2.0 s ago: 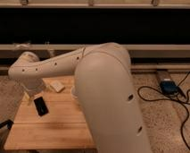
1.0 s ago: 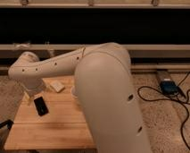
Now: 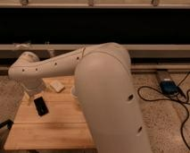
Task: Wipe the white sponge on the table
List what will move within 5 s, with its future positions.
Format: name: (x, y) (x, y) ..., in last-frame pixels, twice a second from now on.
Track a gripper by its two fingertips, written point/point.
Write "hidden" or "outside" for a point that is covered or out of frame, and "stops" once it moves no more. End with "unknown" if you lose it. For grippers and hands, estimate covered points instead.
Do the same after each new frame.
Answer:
robot's right gripper: (30, 105)/(50, 92) (30, 105)/(50, 92) (34, 100)/(52, 87) (45, 89)/(61, 78) (48, 90)/(62, 79) (49, 91)/(62, 81) (52, 90)/(63, 81) (56, 87)/(60, 84) (56, 87)/(57, 86) (57, 90)/(57, 89) (59, 92)/(60, 91)

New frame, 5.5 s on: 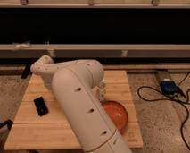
robot's right gripper: (57, 94)/(58, 93) (54, 94)/(55, 93) (51, 92)/(52, 92) (49, 89)/(50, 89) (50, 87)/(51, 86) (56, 85)/(57, 84) (60, 87)/(61, 86) (63, 89)/(64, 89) (62, 93)/(63, 92) (58, 95)/(59, 94) (55, 95)/(56, 94)

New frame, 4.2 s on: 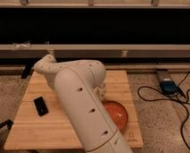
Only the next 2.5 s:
robot's right gripper: (61, 94)/(62, 93) (57, 95)/(58, 94) (52, 96)/(55, 93) (45, 97)/(55, 87) (45, 94)/(58, 82) (46, 92)/(59, 80)

